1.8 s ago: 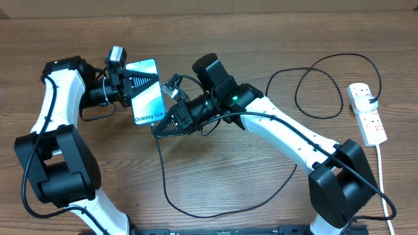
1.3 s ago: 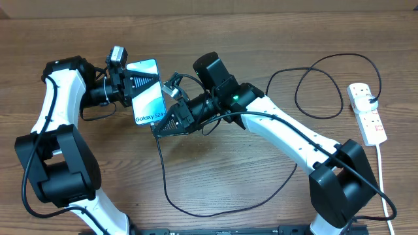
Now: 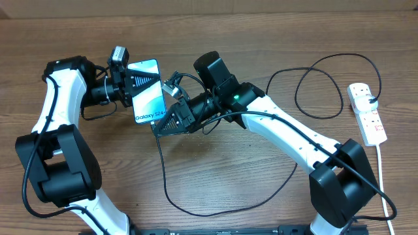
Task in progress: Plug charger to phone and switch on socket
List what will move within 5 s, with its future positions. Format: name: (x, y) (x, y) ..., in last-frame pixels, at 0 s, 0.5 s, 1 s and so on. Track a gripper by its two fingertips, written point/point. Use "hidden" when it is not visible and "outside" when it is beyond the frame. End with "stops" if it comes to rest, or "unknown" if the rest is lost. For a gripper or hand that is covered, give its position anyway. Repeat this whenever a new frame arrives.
robot's right gripper: (156, 133)/(156, 133) (155, 134)/(155, 134) (155, 134)/(155, 134) (154, 134)/(154, 134) (154, 133)/(154, 133) (153, 133)/(153, 133) (153, 133)/(153, 133) (154, 132)/(154, 132) (155, 131)/(155, 131) (153, 129)/(153, 129) (151, 126)/(151, 126)

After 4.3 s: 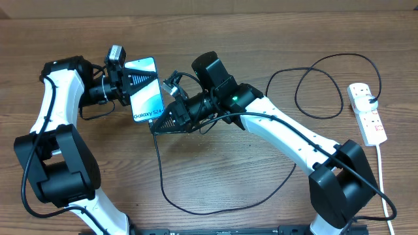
blue Galaxy smartphone: (144, 89) (142, 88) (141, 86) (141, 84) (151, 86) (149, 87) (133, 101) (124, 108) stops
robot's left gripper: (156, 76)/(156, 76) (155, 75)/(154, 75) (153, 75)/(153, 75) (154, 76)/(154, 76) (167, 81)/(167, 81) (164, 81)/(164, 81) (141, 103)/(141, 102) (129, 110)/(129, 110) stops
robot's right gripper: (154, 130)/(154, 130) (152, 127)/(152, 127) (150, 124)/(150, 124) (149, 121)/(149, 121) (155, 96)/(164, 99) (164, 114)/(180, 115) (183, 129)/(183, 129) (157, 149)/(175, 141) (220, 139)/(240, 136) (186, 124)/(191, 124) (154, 134)/(155, 133)

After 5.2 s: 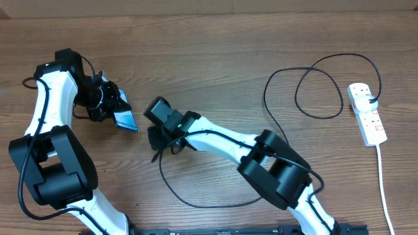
blue Galaxy smartphone: (123, 109) (123, 109) (123, 109) (123, 109) (123, 109) (123, 109) (123, 109) (131, 99) (138, 81) (144, 78) (149, 79)
black charger cable: (277, 121) (291, 127) (293, 128) (294, 128) (294, 128) (294, 128) (294, 128) (292, 128) (289, 127) (283, 126) (278, 123)
robot's left gripper: (128, 110)/(128, 110) (128, 110)/(128, 110) (128, 111)/(128, 111) (128, 111)/(128, 111) (128, 110)/(128, 110) (128, 110)/(128, 110) (128, 110)/(128, 110) (138, 103)/(138, 103) (150, 76)/(150, 76) (160, 74)/(160, 74) (161, 74)/(161, 74)
robot's right gripper: (157, 141)/(159, 140) (211, 153)/(216, 152) (218, 133)/(227, 132) (235, 123)/(255, 126) (233, 131)/(245, 135) (237, 130)/(243, 132) (241, 132)/(241, 132) (225, 132)/(225, 132) (193, 131)/(193, 131) (168, 133)/(168, 133) (159, 124)/(159, 124)

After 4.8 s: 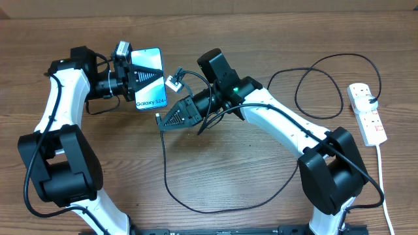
blue Galaxy smartphone: (149, 79) (149, 79) (148, 78) (147, 78) (147, 78) (147, 78) (148, 79) (143, 88) (132, 99) (128, 104) (126, 107)
robot's left gripper: (161, 74)/(161, 74) (161, 74)/(161, 74) (160, 73)/(160, 73) (160, 73)/(160, 73) (160, 73)/(160, 73) (160, 73)/(160, 73) (160, 73)/(160, 73) (153, 88)/(153, 88) (136, 101)/(136, 101) (132, 109)/(132, 109) (131, 109)/(131, 109)
robot's right gripper: (161, 128)/(161, 128) (157, 123)/(157, 123) (156, 122)/(156, 122) (154, 121)/(154, 121) (154, 121)/(154, 121) (153, 119)/(154, 119) (153, 120)/(153, 120) (171, 133)/(175, 133) (171, 120)/(199, 116) (169, 140)/(196, 131) (213, 128)/(242, 124)

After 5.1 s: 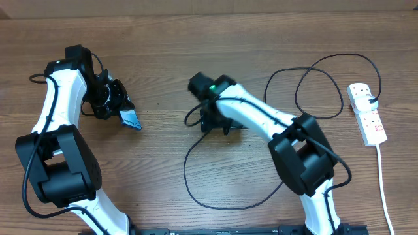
blue Galaxy smartphone: (126, 108) (126, 108) (126, 108) (126, 108) (126, 108) (135, 94) (143, 80) (148, 77) (153, 74) (153, 70) (150, 67)
black charger cable: (285, 123) (285, 123) (285, 123) (285, 123) (285, 123) (285, 125) (285, 128) (284, 122) (281, 120) (278, 117) (276, 116)
robot's left gripper: (131, 109)/(131, 109) (131, 109)/(131, 109) (131, 109)/(131, 109) (131, 109)/(131, 109) (131, 109)/(131, 109) (147, 96)/(147, 96) (156, 75)/(156, 75) (158, 73)/(158, 73) (167, 70)/(167, 69) (165, 67)/(165, 67) (161, 62)/(161, 62)
robot's right gripper: (213, 127)/(242, 125) (217, 120)/(228, 122) (215, 120)/(225, 123) (221, 121)/(222, 122) (222, 118)/(223, 119) (204, 125)/(204, 125) (180, 132)/(180, 132) (175, 121)/(175, 121) (165, 118)/(165, 118) (157, 110)/(157, 110) (157, 107)/(157, 107)

